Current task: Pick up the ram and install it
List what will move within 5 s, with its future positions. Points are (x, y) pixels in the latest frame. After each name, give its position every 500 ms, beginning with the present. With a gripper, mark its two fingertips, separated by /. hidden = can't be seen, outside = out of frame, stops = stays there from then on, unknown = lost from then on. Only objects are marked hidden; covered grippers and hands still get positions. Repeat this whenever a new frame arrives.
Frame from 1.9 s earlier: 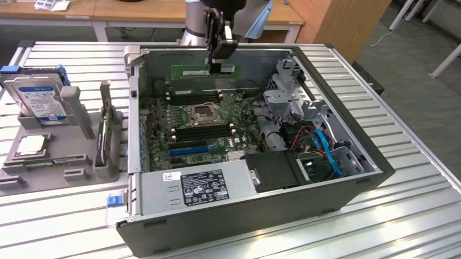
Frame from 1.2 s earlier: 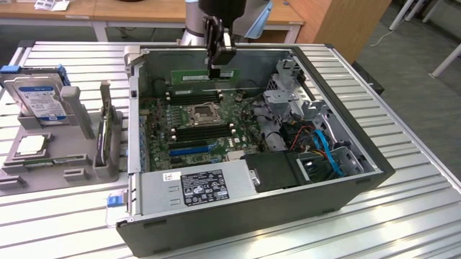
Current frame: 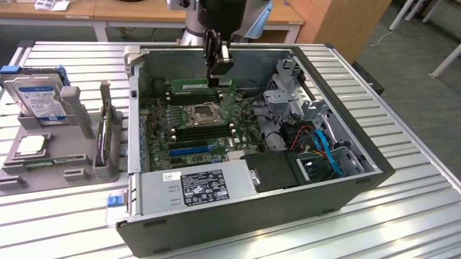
green RAM stick: (204, 86) (203, 89) (203, 92) (203, 95) (203, 98) (203, 101) (203, 104) (203, 107) (203, 110) (202, 112) (202, 115)
black robot gripper: (213, 86)/(213, 83) (213, 89)/(213, 86) (212, 93)/(212, 89) (212, 95)/(212, 92) (211, 98)/(211, 95) (211, 101)/(211, 98) (211, 104)/(211, 101) (210, 107)/(210, 104) (210, 110)/(210, 107) (209, 113)/(209, 109) (209, 115)/(209, 112)

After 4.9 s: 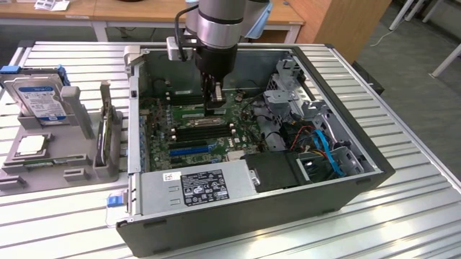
green RAM stick: (202, 114) (202, 116) (202, 117) (202, 119) (202, 121) (202, 122) (203, 122) (203, 123) (204, 124) stops
black robot gripper: (209, 115)/(209, 112) (209, 117)/(209, 113) (209, 118)/(209, 114) (209, 119)/(209, 116) (209, 121)/(209, 118) (209, 122)/(209, 119) (210, 123)/(210, 120) (211, 124)/(211, 121) (211, 125)/(211, 122) stops

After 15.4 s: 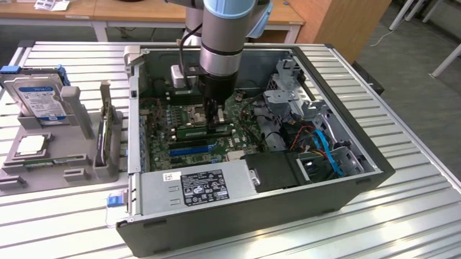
black robot gripper: (211, 134)/(211, 129) (211, 133)/(211, 127) (211, 130)/(211, 124) (212, 123)/(212, 117) (212, 119)/(212, 113) (212, 117)/(212, 113) (212, 116)/(212, 112) (212, 116)/(212, 113) (214, 116)/(214, 113) (218, 116)/(218, 113) (222, 116)/(222, 113)

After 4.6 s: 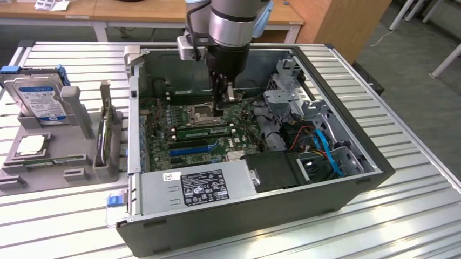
black robot gripper: (218, 116)/(218, 113) (223, 115)/(223, 113) (227, 115)/(227, 112) (228, 117)/(228, 114) (228, 120)/(228, 117) (228, 122)/(228, 119) (228, 124)/(228, 122) (228, 127)/(228, 124) (228, 128)/(228, 125) (228, 128)/(228, 125) (224, 127)/(224, 124)

